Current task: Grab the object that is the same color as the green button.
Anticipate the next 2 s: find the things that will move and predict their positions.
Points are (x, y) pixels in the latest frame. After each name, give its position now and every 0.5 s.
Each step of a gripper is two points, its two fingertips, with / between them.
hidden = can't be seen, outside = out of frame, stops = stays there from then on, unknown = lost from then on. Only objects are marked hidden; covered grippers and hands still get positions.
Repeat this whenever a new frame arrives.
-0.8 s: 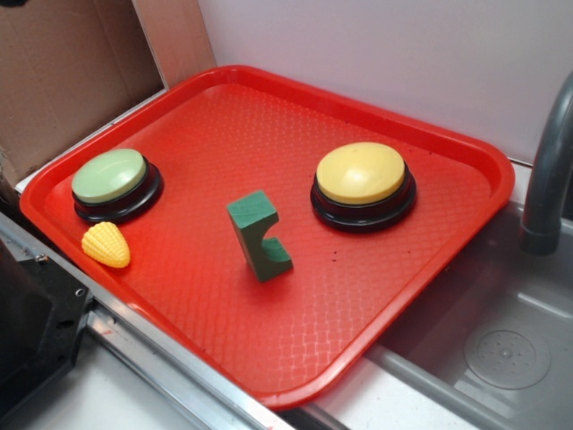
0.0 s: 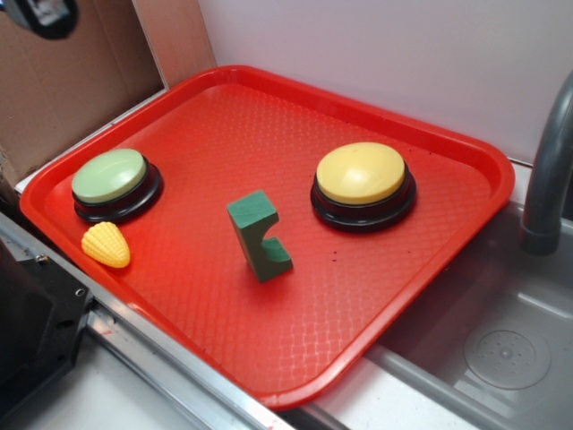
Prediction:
robot's right gripper: (36, 9)/(77, 31) (168, 63)/(201, 93) (235, 135)/(276, 169) (263, 196)/(302, 235) (264, 227)/(297, 266)

